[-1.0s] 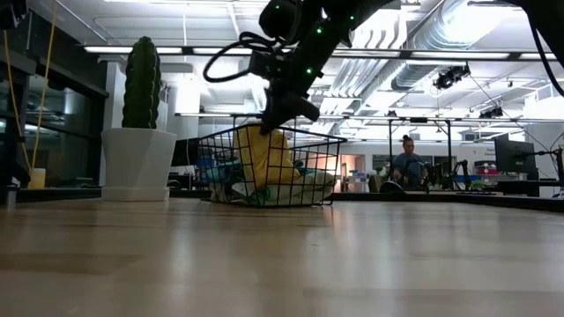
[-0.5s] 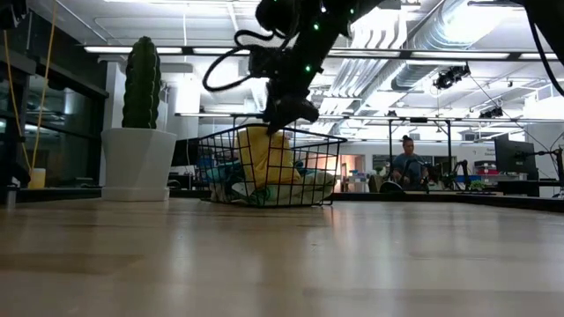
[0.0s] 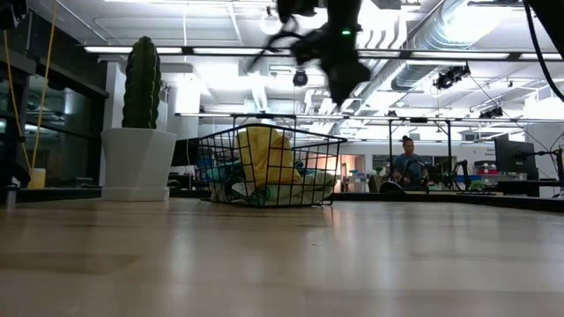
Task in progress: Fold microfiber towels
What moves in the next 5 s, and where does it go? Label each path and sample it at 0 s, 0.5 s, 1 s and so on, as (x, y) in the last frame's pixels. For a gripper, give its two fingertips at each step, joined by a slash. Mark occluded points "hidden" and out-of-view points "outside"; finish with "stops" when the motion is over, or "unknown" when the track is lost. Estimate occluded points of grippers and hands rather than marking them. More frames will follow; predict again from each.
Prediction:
robot's left gripper: outside outside outside (143, 29)/(143, 29) (126, 48)/(126, 48) (123, 46)/(123, 46) (123, 46)/(123, 46) (127, 39)/(127, 39) (126, 37)/(126, 37) stops
robot's right gripper: (328, 113)/(323, 104) (405, 114)/(405, 112) (400, 105)/(400, 105) (400, 105)/(400, 105) (406, 103)/(406, 103) (411, 86)/(411, 86) (426, 72)/(426, 72) (439, 81)/(439, 81) (443, 82)/(443, 82) (443, 76)/(443, 76) (442, 75)/(442, 75)

